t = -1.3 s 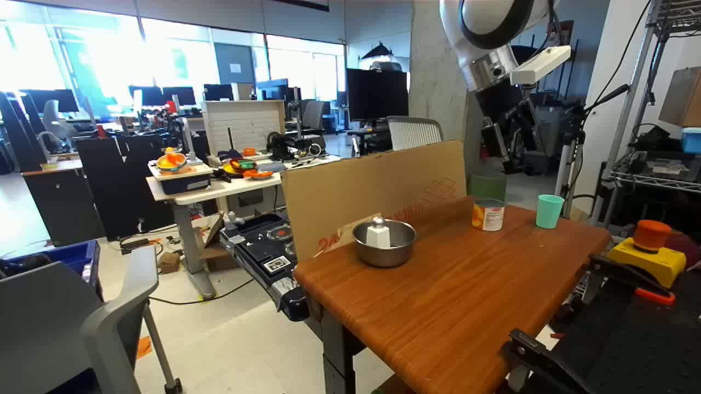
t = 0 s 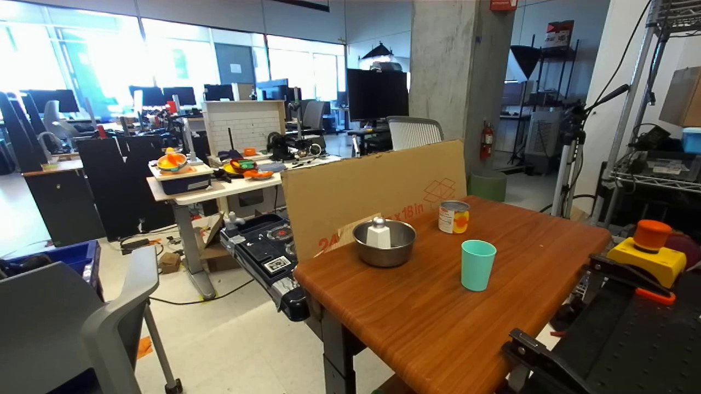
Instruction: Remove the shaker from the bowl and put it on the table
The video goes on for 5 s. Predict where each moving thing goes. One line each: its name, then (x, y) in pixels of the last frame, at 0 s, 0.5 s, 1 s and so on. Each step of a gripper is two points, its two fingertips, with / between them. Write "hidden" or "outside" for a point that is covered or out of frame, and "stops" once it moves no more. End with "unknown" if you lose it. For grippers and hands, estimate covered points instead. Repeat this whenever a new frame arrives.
white shaker: (378, 236) (378, 236) (378, 236) (378, 236) (378, 236) (378, 236) (378, 236) (377, 234) (382, 211) (400, 159) (465, 155)
gripper: outside (481, 67)/(443, 68) (419, 138)/(380, 143) (405, 171)/(366, 178) (400, 190)/(362, 199) (402, 207)/(365, 220) (400, 216)/(369, 228) (390, 225)/(377, 230) (379, 201)/(367, 207) (420, 136)/(406, 139) (481, 143)/(466, 145)

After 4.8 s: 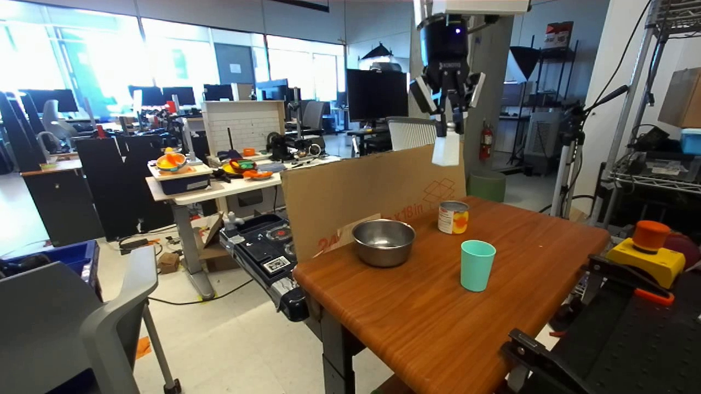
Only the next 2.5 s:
white shaker: (447, 147) (480, 167) (483, 184) (477, 198) stops
gripper: (460, 134)/(445, 136) (497, 159)/(482, 160) (491, 187)/(477, 187) (485, 195)/(471, 196) (484, 189)/(454, 190) (482, 139)/(441, 142)

